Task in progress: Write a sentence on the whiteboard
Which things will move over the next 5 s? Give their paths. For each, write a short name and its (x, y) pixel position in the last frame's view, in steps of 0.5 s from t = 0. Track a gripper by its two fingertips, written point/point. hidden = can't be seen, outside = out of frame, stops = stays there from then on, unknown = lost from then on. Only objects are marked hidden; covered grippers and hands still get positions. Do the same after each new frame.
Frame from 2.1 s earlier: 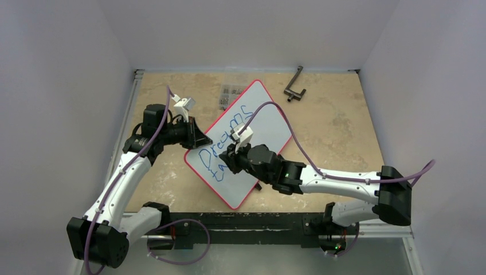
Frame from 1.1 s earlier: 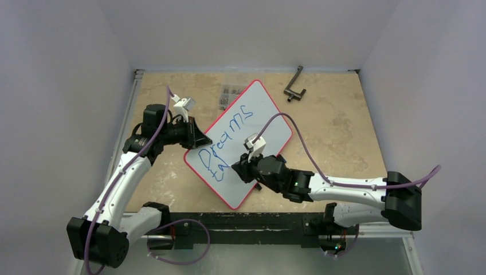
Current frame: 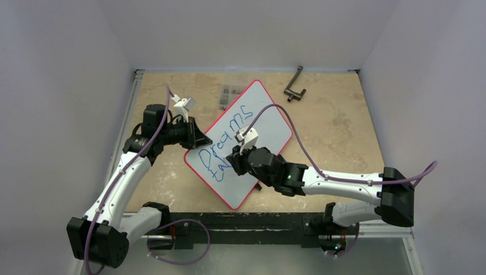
whiteboard marker: (227, 158) (227, 158) (226, 158) (226, 160) (229, 161) (235, 160) (237, 158) (234, 156) (235, 152) stops
robot's right gripper: (228, 156)/(229, 155) (228, 156)/(228, 155) (227, 157)/(228, 157) (227, 159)/(228, 158) (229, 159)/(230, 158) (239, 161)/(240, 160) (238, 157)/(238, 157) (236, 154)/(236, 154) (237, 149)/(238, 148) stops

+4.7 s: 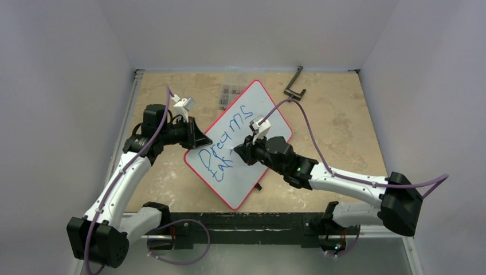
whiteboard marker: (235, 149) (233, 150) (235, 153) (236, 156) (240, 156) (245, 154) (255, 137) (260, 128) (253, 130) stops
robot's right gripper: (235, 148)/(236, 147) (234, 149)/(234, 148) (235, 153)/(236, 152) (238, 155)/(238, 155) (241, 154)/(242, 154) (247, 152)/(247, 152) (254, 137)/(254, 137) (260, 126)/(261, 126) (254, 129)/(254, 129) (250, 128)/(250, 127) (250, 132)/(251, 132)

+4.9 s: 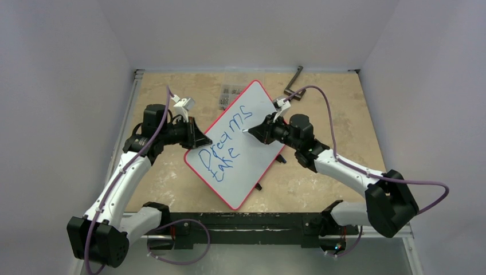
whiteboard marker: (249, 131) (253, 136) (256, 140) (252, 145) (251, 143) (249, 139) (249, 136) (250, 133) (253, 129) (256, 126) (258, 126)
robot's right gripper: (249, 130)/(250, 130) (254, 136)/(255, 136) (256, 139)/(257, 139) (253, 144)/(253, 144) (252, 144)/(252, 143) (250, 138)/(250, 137) (249, 137)/(250, 136) (252, 129)/(253, 129) (254, 130)/(255, 130) (259, 124)/(259, 124) (259, 124)/(260, 124)

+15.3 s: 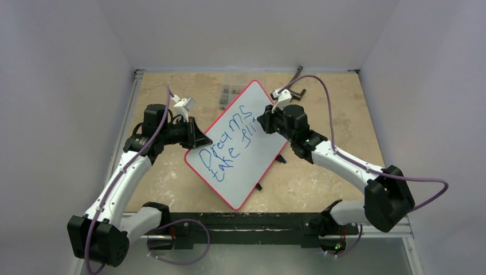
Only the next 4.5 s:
whiteboard marker: (257, 118) (262, 125) (262, 127) (261, 124) (259, 118) (258, 111) (261, 117) (263, 120) (260, 113) (262, 109)
robot's right gripper: (258, 118)/(259, 118) (263, 125)/(263, 124) (263, 126)/(264, 126) (261, 129)/(262, 129) (264, 115)/(264, 115) (259, 110)/(260, 109) (264, 119)/(264, 119) (265, 122)/(266, 122) (260, 110)/(261, 110) (263, 109)/(263, 109)

